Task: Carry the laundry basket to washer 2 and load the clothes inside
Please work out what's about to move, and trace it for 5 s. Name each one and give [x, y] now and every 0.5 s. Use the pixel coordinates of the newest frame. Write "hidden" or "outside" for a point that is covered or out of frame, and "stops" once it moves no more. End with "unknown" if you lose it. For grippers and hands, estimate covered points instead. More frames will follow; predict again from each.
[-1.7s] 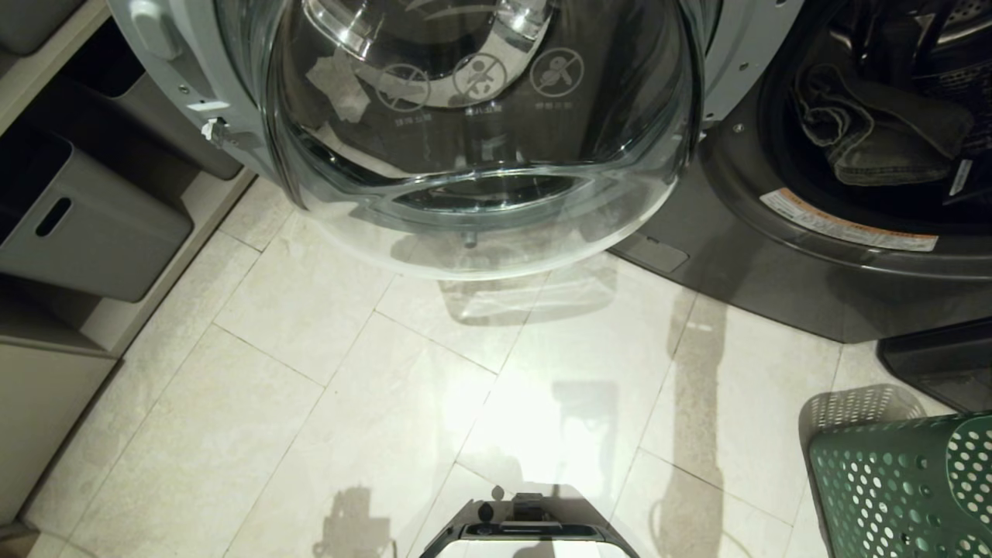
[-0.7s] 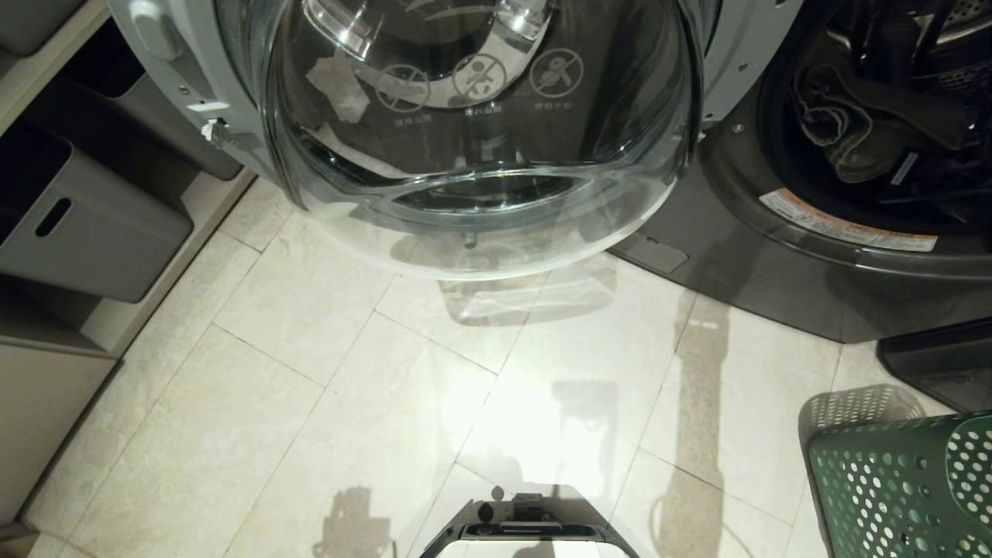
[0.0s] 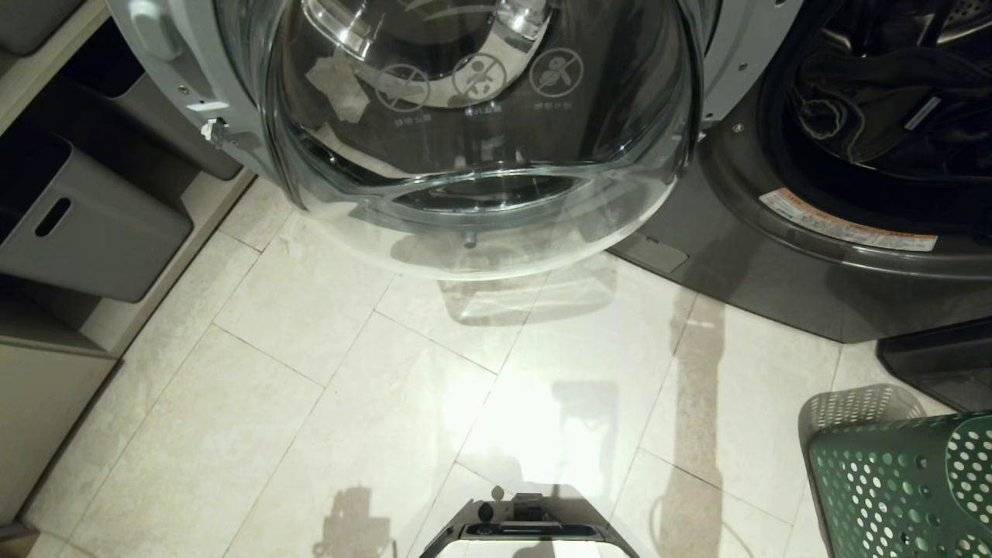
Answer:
robot's right gripper: [950, 105] [895, 148] [911, 135] [948, 33] [927, 78] [934, 181] outside outside outside outside outside

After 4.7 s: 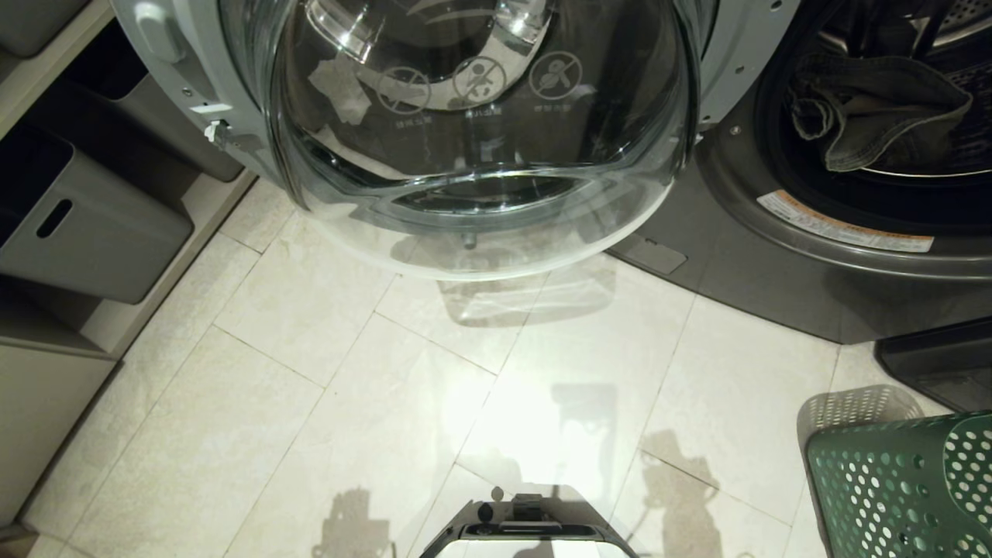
dark olive garment: [879, 113] [879, 113] [879, 113] [878, 114] [863, 124] [825, 154] [785, 190] [754, 219] [729, 247] [625, 260] [614, 288]
round glass washer door: [468, 54] [468, 54] [468, 54] [468, 55] [469, 68] [475, 99] [481, 134] [483, 167] [482, 203] [388, 249] [396, 280]

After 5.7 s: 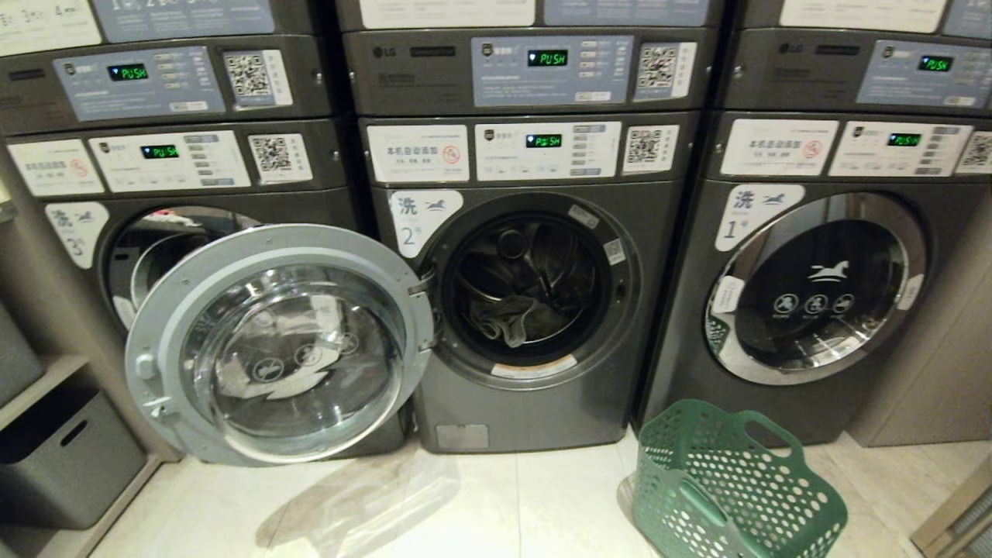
dark olive garment: [505, 318] [484, 324] [482, 324] [481, 334] [481, 346] [486, 352] [505, 352] [546, 353] [587, 355] stops
round glass washer door: [281, 346] [252, 359] [250, 360] [229, 381] [205, 407] [202, 415] [233, 403] [291, 383] [349, 364] [357, 361] [357, 361]
robot's left gripper: outside outside outside outside outside outside outside outside outside outside [107, 189]

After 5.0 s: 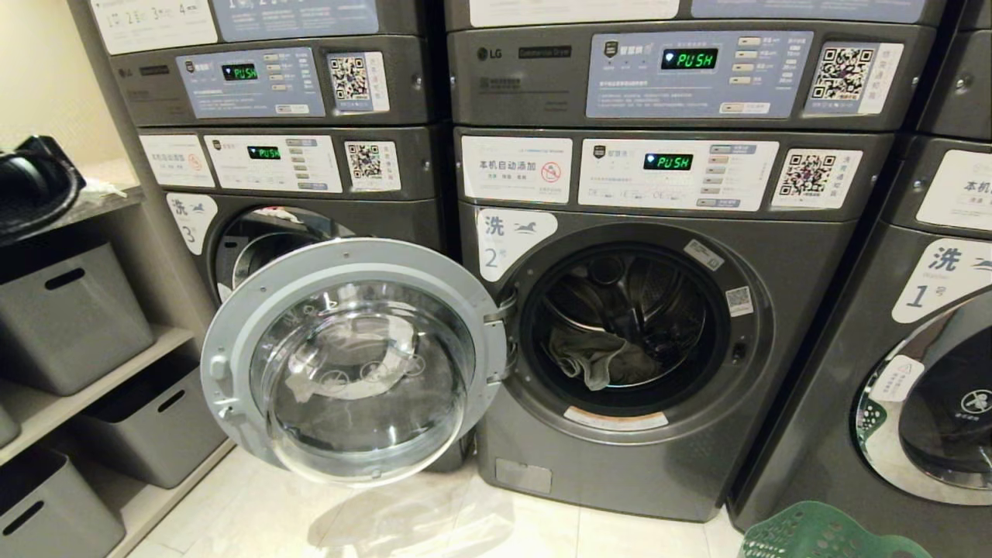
round glass washer door: [357, 361] [357, 361] [357, 361] [357, 362] [357, 363] [372, 387] [453, 420] [584, 417] [606, 381] [628, 344] [632, 336]
robot's left gripper: [107, 189] [179, 254] [212, 270] [228, 270] [257, 286] [288, 327] [386, 348] [342, 327] [172, 338] [115, 298] [61, 312]
robot's right gripper: outside outside outside outside outside outside outside outside [966, 395] [765, 334] [767, 385]

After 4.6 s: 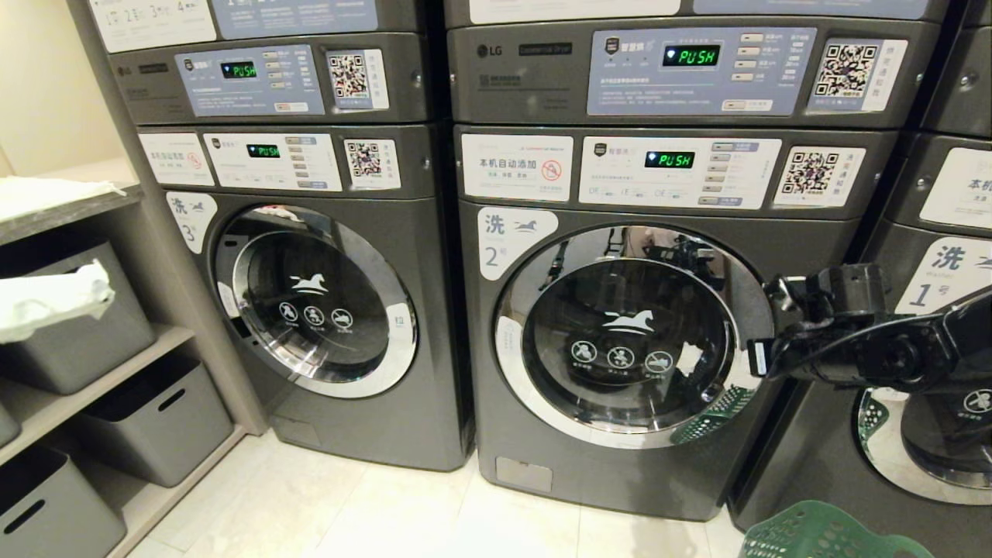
robot's left gripper: [109, 296] [46, 312] [47, 348] [38, 361] [38, 361] [111, 408] [238, 413] [122, 482] outside outside outside
robot's right gripper: [766, 354] [766, 384] [772, 369] [758, 349] [751, 361] [787, 428] outside outside outside outside [947, 155]

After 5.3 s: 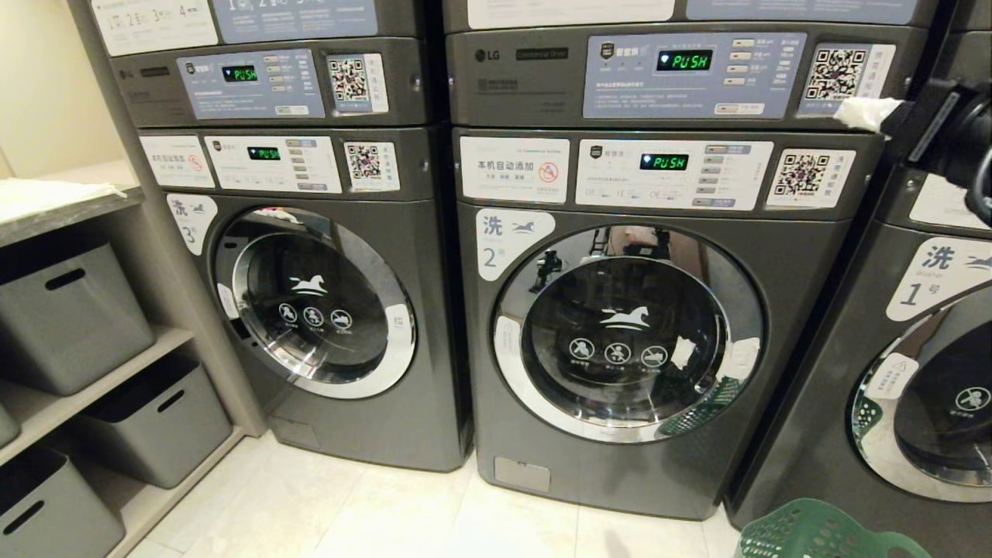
robot's right gripper: [869, 120] [821, 169] [805, 148] [774, 170] [749, 168] [733, 168] [731, 165] [732, 162] [730, 162] [723, 169] [726, 173]

